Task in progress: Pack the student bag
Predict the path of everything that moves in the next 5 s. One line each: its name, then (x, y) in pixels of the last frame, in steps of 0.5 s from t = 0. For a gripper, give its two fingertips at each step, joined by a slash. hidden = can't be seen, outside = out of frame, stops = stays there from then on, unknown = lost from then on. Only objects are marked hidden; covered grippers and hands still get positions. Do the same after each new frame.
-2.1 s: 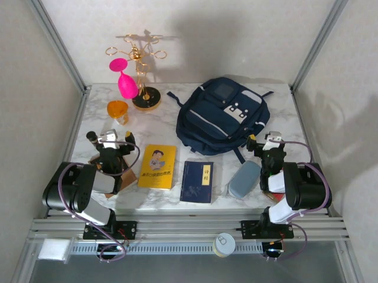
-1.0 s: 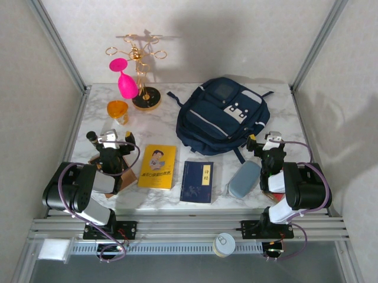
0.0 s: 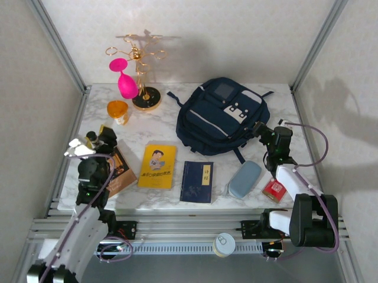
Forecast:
navy blue backpack: (223, 116) (223, 116) (223, 116) (223, 116) (222, 116) (218, 116) (207, 114) (207, 114) (207, 114) (207, 113) (214, 111)
light blue pencil case: (245, 179) (245, 179) (245, 178) (250, 172) (258, 165) stops
robot's left gripper: (86, 137)/(102, 125) (108, 143)/(120, 129) (164, 155)/(179, 148) (192, 149)/(208, 143) (191, 147)/(207, 142) (182, 144)/(198, 137) (179, 144)/(196, 137) (189, 146)/(207, 140) (185, 147)/(202, 141) (186, 135)/(204, 130) (186, 120)/(204, 115)
robot's right gripper: (261, 125)/(278, 135) (250, 135)/(264, 147) (237, 149)/(250, 161) (240, 135)/(251, 147) (240, 129)/(253, 142) (215, 131)/(229, 142) (216, 121)/(229, 133) (226, 132)/(236, 141) (226, 132)/(230, 137) (229, 127)/(230, 128) (234, 123)/(235, 124)

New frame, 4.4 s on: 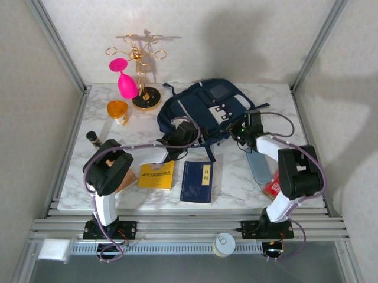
navy blue backpack: (206, 113) (213, 112) (220, 110) (220, 111) (220, 111) (219, 111) (219, 111) (216, 112) (213, 113) (214, 113) (217, 113)
robot's left gripper: (186, 137)/(203, 132) (189, 118)/(206, 114) (197, 138)/(215, 138) (211, 147)/(222, 149) (218, 137)/(224, 138) (221, 136)/(221, 136) (214, 138)/(214, 138) (213, 143)/(213, 143) (215, 141)/(215, 141) (216, 142)/(216, 142) (213, 143)/(213, 143)
robot's right gripper: (228, 130)/(229, 131) (234, 122)/(235, 123) (234, 125)/(235, 126) (234, 125)/(234, 126) (234, 127)/(234, 127) (234, 126)/(234, 127) (237, 124)/(237, 125) (237, 117)/(238, 119) (241, 119)/(249, 135) (223, 128)/(226, 139) (227, 128)/(228, 130)

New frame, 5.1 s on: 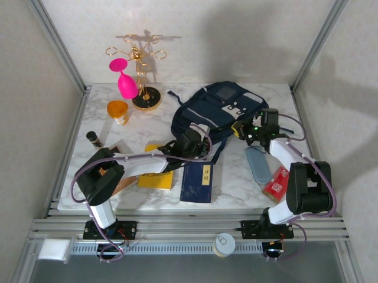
robot's left gripper: (209, 144)/(209, 144) (205, 146)/(205, 146) (209, 144)/(209, 144) (204, 142)/(204, 142) (196, 145)/(196, 145) (195, 145)/(195, 145) (198, 144)/(198, 144) (193, 144)/(193, 144) (182, 143)/(182, 143) (190, 146)/(190, 146) (189, 148)/(196, 150)
robot's right gripper: (233, 127)/(233, 129) (237, 120)/(245, 136) (215, 134)/(221, 150) (210, 135)/(211, 136) (226, 134)/(231, 140) (219, 141)/(226, 157) (209, 138)/(212, 152) (207, 141)/(208, 142) (234, 140)/(236, 142) (229, 134)/(242, 145) (216, 140)/(225, 155)

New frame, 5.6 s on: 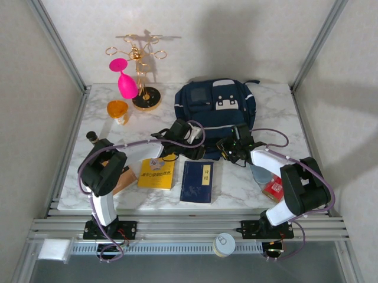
robot's left gripper: (194, 149)/(203, 153) (198, 150)/(205, 154) (202, 149)/(203, 149) (199, 144)/(200, 145) (188, 131)/(189, 131) (181, 115)/(181, 115) (172, 111)/(173, 111) (168, 127)/(175, 125) (173, 153)/(182, 152) (141, 157)/(153, 153) (139, 165)/(150, 160)
robot's right gripper: (219, 146)/(223, 152) (220, 147)/(222, 151) (222, 146)/(224, 147) (229, 141)/(230, 142) (232, 137)/(233, 138) (226, 134)/(227, 134) (219, 136)/(220, 136) (210, 136)/(220, 144) (213, 148)/(227, 155) (183, 164)/(196, 167) (177, 163)/(190, 166)

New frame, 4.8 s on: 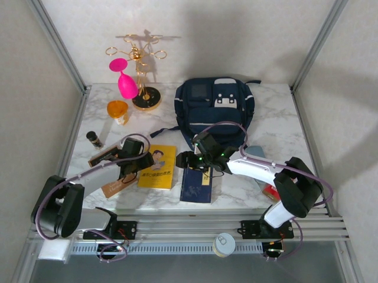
yellow book: (157, 167) (162, 168) (166, 170) (165, 171) stops
robot's left gripper: (137, 164)/(149, 159) (148, 172)/(158, 168) (146, 171)/(155, 167) (148, 174)/(156, 170) (148, 174)/(155, 170) (148, 174)/(154, 171) (148, 174)/(154, 171) (148, 174)/(155, 171) (148, 177)/(154, 173) (148, 180)/(155, 176) (147, 181)/(154, 177)
robot's right gripper: (177, 164)/(189, 166) (175, 161)/(188, 163) (170, 160)/(184, 162) (167, 159)/(182, 161) (164, 163)/(180, 164) (166, 171)/(181, 173) (167, 164)/(178, 166) (174, 173)/(187, 175) (170, 173)/(186, 175) (165, 177)/(181, 178) (165, 176)/(177, 178)

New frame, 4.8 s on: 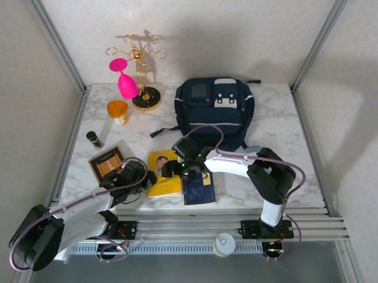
yellow book: (164, 173) (164, 173) (163, 173) (163, 173) (164, 173) (166, 166) (167, 161) (168, 158) (171, 158) (180, 148) (192, 130)
robot's left gripper: (147, 181)/(154, 177) (147, 181)/(154, 177) (147, 181)/(154, 177) (147, 181)/(154, 177) (147, 180)/(154, 176) (144, 177)/(154, 169) (152, 172)/(160, 163) (156, 168)/(160, 162) (159, 170)/(159, 169) (163, 151)/(164, 150) (179, 138)/(179, 137)
robot's right gripper: (164, 176)/(179, 177) (170, 177)/(178, 178) (164, 175)/(174, 178) (166, 178)/(176, 180) (172, 178)/(173, 178) (171, 168)/(172, 169) (170, 159)/(170, 159) (176, 162)/(176, 162) (178, 165)/(179, 165) (184, 154)/(195, 158) (194, 143)/(198, 149)

